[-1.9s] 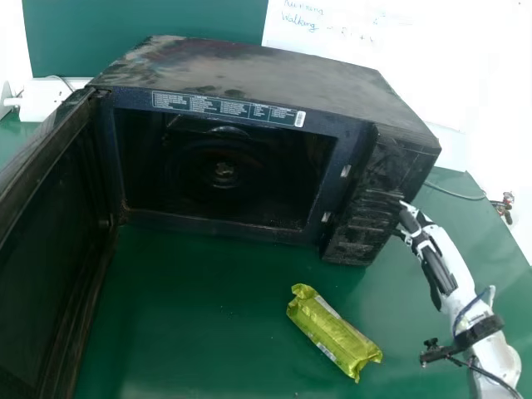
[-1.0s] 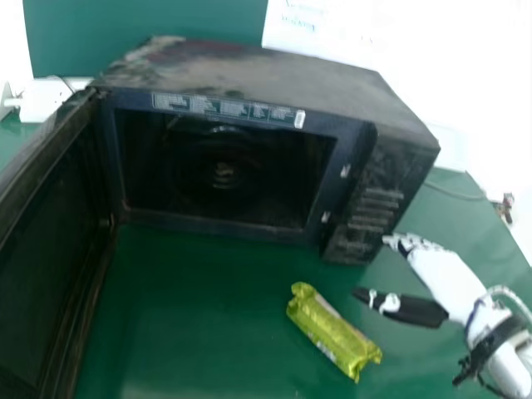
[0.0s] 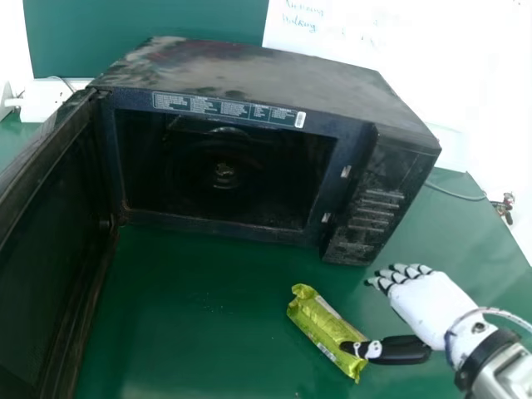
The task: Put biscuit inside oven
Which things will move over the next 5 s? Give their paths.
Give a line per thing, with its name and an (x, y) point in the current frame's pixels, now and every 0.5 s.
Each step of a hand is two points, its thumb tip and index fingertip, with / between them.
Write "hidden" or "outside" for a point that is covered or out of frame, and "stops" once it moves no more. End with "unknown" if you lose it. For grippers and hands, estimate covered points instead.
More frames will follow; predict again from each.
right robot hand: (339, 346)/(363, 283) (323, 345)/(348, 277) (317, 346)/(342, 281) (319, 343)/(346, 283) (318, 341)/(345, 284) (310, 339)/(338, 286) (304, 340)/(333, 289) (304, 339)/(333, 290) (303, 341)/(332, 293) (296, 352)/(325, 304) (292, 355)/(319, 310)

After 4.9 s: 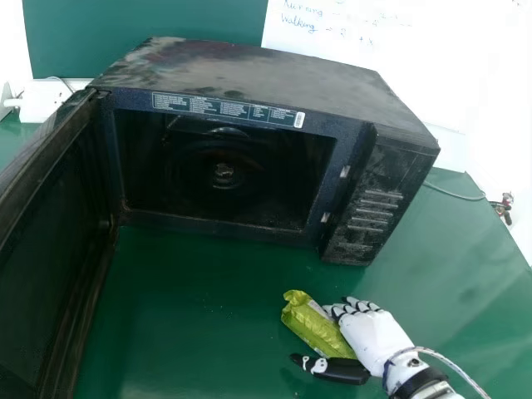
green biscuit packet: (328, 335) (328, 335) (328, 339) (328, 343) (329, 339) (330, 321) (336, 304) (328, 290) (306, 276) (286, 257) (270, 235)
right robot hand: (290, 357)/(318, 309) (300, 349)/(322, 313) (301, 346)/(326, 318) (301, 343)/(330, 323) (305, 329)/(332, 316) (312, 301)/(333, 292) (328, 278)/(342, 284) (323, 261)/(336, 275) (299, 247)/(314, 260) (278, 231)/(294, 242) (261, 208)/(278, 221)

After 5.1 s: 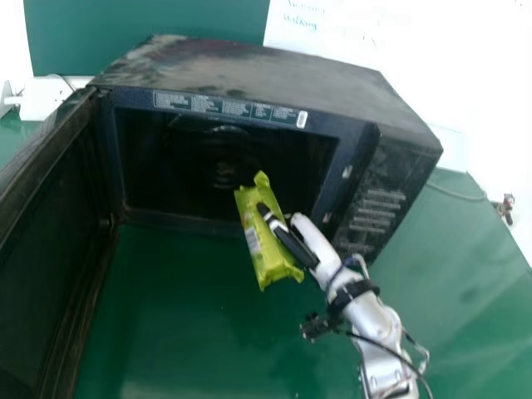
green biscuit packet: (267, 231) (261, 214) (250, 206) (243, 198) (246, 189) (250, 178) (254, 176) (256, 178) (258, 180) stops
right robot hand: (258, 204)/(275, 217) (250, 190)/(269, 200) (239, 182)/(258, 193) (231, 175)/(250, 185) (233, 167)/(253, 176) (237, 157)/(258, 165) (241, 155)/(263, 164) (243, 157)/(264, 166) (245, 159)/(266, 168) stops

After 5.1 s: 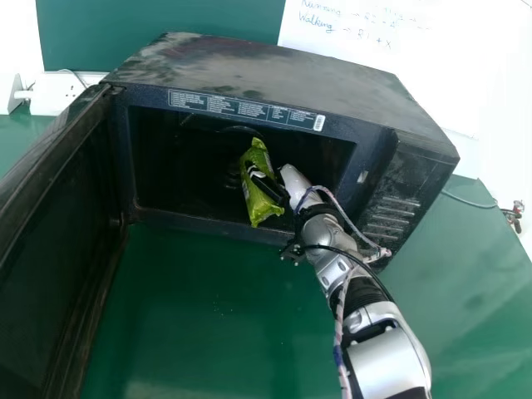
green biscuit packet: (260, 182) (242, 188) (240, 188) (246, 189) (252, 191) (256, 192) (253, 192) (250, 191) stops
right robot hand: (247, 162)/(269, 170) (239, 158)/(260, 167) (235, 160)/(258, 164) (243, 168)/(263, 167) (251, 176)/(268, 170) (263, 185)/(276, 175) (291, 199)/(297, 188) (327, 214)/(315, 198) (382, 230)/(337, 215) (426, 249)/(372, 238) (436, 251)/(389, 243)

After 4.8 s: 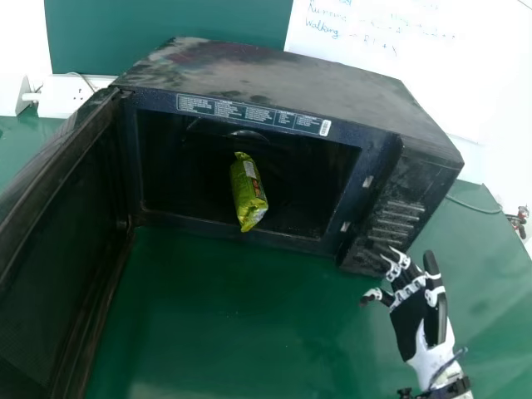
black microwave oven door: (56, 258) (56, 258) (56, 258) (75, 268) (107, 272) (139, 268) (171, 264) (199, 247) (226, 227) (242, 206) (249, 188)
left robot hand: outside outside outside (60, 366)/(90, 275) (71, 365)/(101, 275) (88, 362)/(119, 275) (106, 360)/(138, 274) (121, 350)/(152, 267) (134, 338)/(164, 258) (148, 324)/(180, 249) (165, 311)/(199, 240)
right robot hand: (428, 251)/(376, 244) (449, 252)/(408, 242) (464, 250)/(425, 238) (467, 250)/(427, 236) (465, 249)/(426, 234) (465, 246)/(426, 232) (465, 243)/(426, 229) (464, 242)/(426, 230) (463, 243)/(426, 231) (461, 243)/(426, 231) (458, 243)/(424, 232)

